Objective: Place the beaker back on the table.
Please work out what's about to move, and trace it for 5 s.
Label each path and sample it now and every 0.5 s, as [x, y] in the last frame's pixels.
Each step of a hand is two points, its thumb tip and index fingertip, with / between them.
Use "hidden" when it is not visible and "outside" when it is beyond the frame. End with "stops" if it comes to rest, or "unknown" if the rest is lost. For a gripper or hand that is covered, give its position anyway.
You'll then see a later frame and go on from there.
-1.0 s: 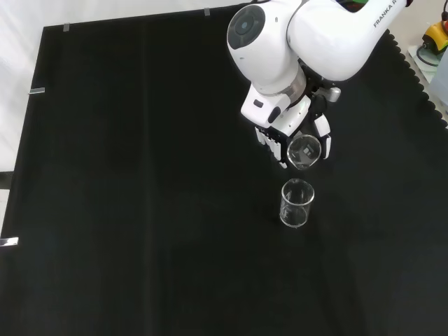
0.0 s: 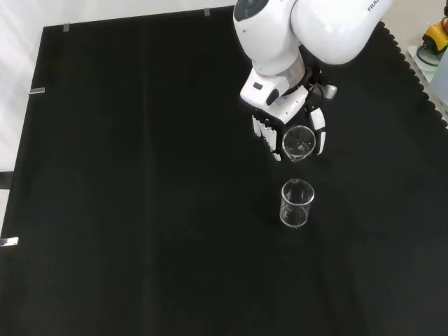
clear glass beaker: [298, 143] [293, 141] [289, 141] [285, 142] [282, 144] [279, 146] [279, 148] [279, 150] [277, 152] stops
white and black five-fingered robot hand: [318, 154]/[280, 160] [313, 154]/[274, 159] [309, 154]/[271, 159] [306, 155]/[269, 161] [304, 157]/[268, 163] [301, 158]/[266, 165] [301, 160]/[266, 166] [300, 163]/[265, 168] [298, 165]/[262, 168] stops

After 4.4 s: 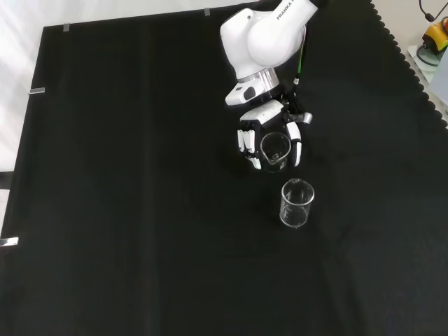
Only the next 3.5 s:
white and black five-fingered robot hand: [295, 166]/[260, 169] [298, 167]/[262, 169] [300, 168]/[263, 170] [298, 167]/[263, 169] [291, 163]/[259, 167] [295, 162]/[256, 167] [294, 153]/[249, 155] [297, 140]/[250, 140]

